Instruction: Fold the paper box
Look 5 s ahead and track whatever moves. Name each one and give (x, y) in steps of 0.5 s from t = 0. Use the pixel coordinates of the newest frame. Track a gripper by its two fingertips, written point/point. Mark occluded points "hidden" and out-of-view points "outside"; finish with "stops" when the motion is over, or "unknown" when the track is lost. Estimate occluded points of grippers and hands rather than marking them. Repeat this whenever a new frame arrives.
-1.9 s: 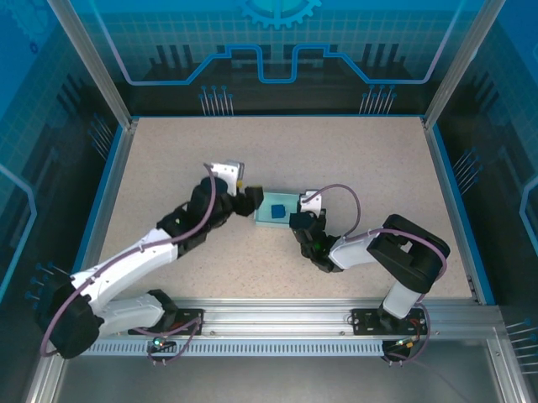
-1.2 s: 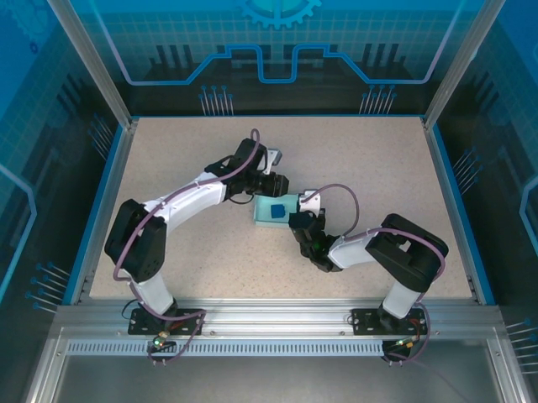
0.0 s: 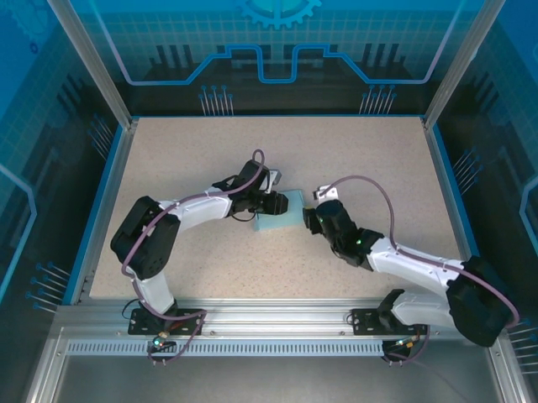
light blue paper box: (280, 211) (280, 212) (279, 212) (279, 214) (281, 218) (283, 218) (288, 214) (294, 212) (298, 209) (300, 205) (301, 203)
robot's left gripper: (276, 206)/(285, 207) (275, 210)/(285, 210) (258, 190)/(273, 190) (259, 190)/(272, 190) (262, 211)/(272, 210) (263, 210)/(271, 209) (267, 207)/(274, 206) (277, 209)/(285, 207) (282, 206)/(290, 205) (282, 203)/(293, 200) (260, 189)/(277, 191)
robot's right gripper: (309, 208)/(323, 205) (301, 208)/(313, 206) (300, 204)/(315, 201) (292, 240)/(307, 240) (297, 221)/(310, 224) (298, 225)/(303, 227) (302, 213)/(303, 213) (307, 208)/(308, 209) (311, 203)/(311, 204) (308, 192)/(308, 193) (308, 191)/(309, 191)

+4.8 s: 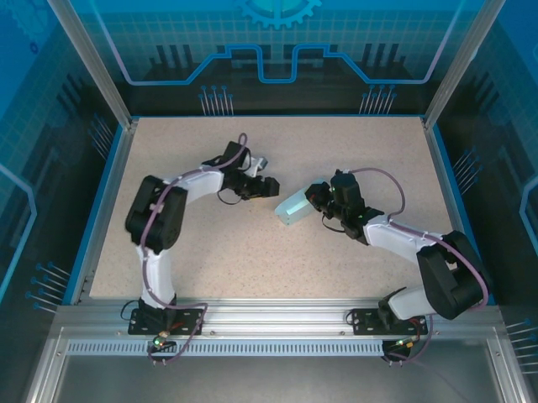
light blue paper box: (300, 204) (301, 202) (302, 201) (303, 202) (291, 203) (288, 204) stops
robot's left gripper: (264, 196)/(279, 194) (280, 202)/(295, 216) (285, 204)/(295, 218) (288, 203)/(293, 212) (269, 203)/(273, 212) (265, 204)/(269, 216) stops
robot's right gripper: (308, 191)/(308, 191) (308, 190)/(309, 190) (309, 189)/(310, 189) (313, 188)/(317, 192) (314, 185)/(327, 181) (313, 201)/(322, 192) (313, 189)/(320, 180) (308, 186)/(309, 184) stops

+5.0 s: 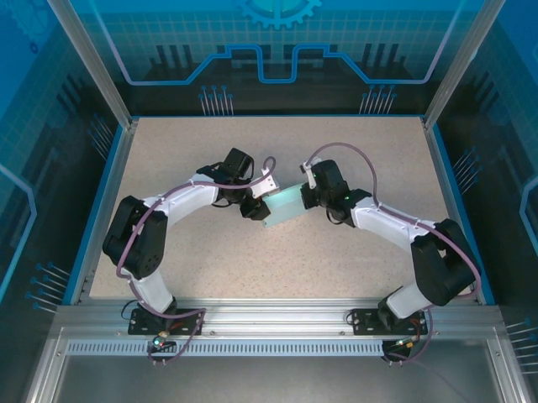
robot's left gripper: (263, 203)/(268, 213) (261, 196)/(270, 210) (250, 200)/(261, 209) (250, 206)/(254, 209) (248, 204)/(253, 207) (248, 201)/(254, 204) (252, 202)/(252, 202) stops

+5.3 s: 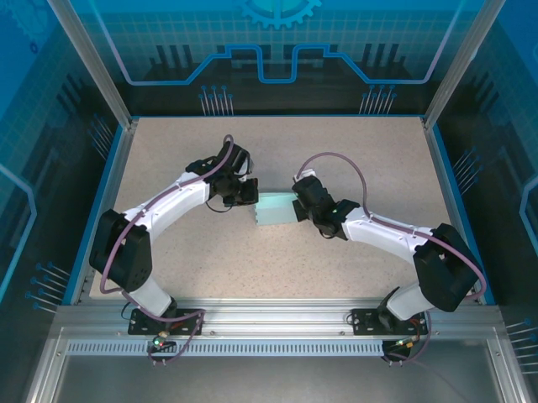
light blue paper box: (279, 208) (280, 209) (283, 210) (284, 210) (285, 210) (285, 210) (285, 210) (285, 210) (286, 210) (285, 197) (282, 191)
robot's left gripper: (254, 200)/(255, 200) (255, 203)/(255, 203) (258, 203)/(258, 203) (258, 203)/(259, 203) (259, 203)/(260, 203) (251, 210)/(266, 213) (248, 194)/(263, 194) (253, 206)/(264, 205) (259, 208)/(267, 206) (261, 187)/(267, 185) (256, 185)/(262, 183)
robot's right gripper: (306, 198)/(306, 198) (306, 200)/(307, 199) (306, 207)/(313, 204) (306, 191)/(320, 187) (305, 196)/(315, 194) (305, 198)/(315, 196) (305, 198)/(315, 196) (305, 201)/(315, 200) (306, 202)/(313, 202) (306, 192)/(311, 192) (301, 181)/(306, 181)

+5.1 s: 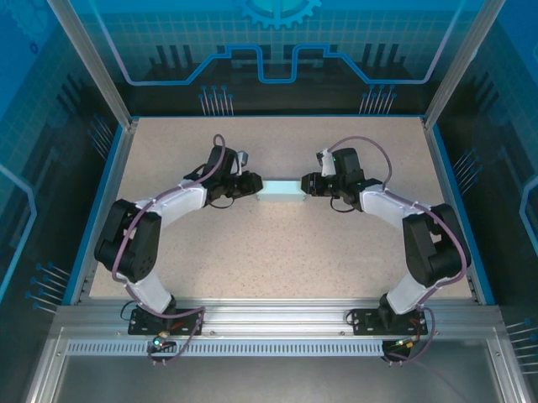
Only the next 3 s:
light blue paper box: (282, 191) (279, 201) stops
robot's left gripper: (256, 188)/(262, 186) (252, 213)/(262, 211) (214, 181)/(238, 180) (169, 194)/(199, 192) (176, 191)/(203, 190) (177, 186)/(204, 186) (177, 186)/(204, 186)
robot's right gripper: (301, 183)/(306, 183) (302, 207)/(310, 207) (336, 188)/(363, 182) (363, 204)/(394, 204) (348, 193)/(377, 189) stops

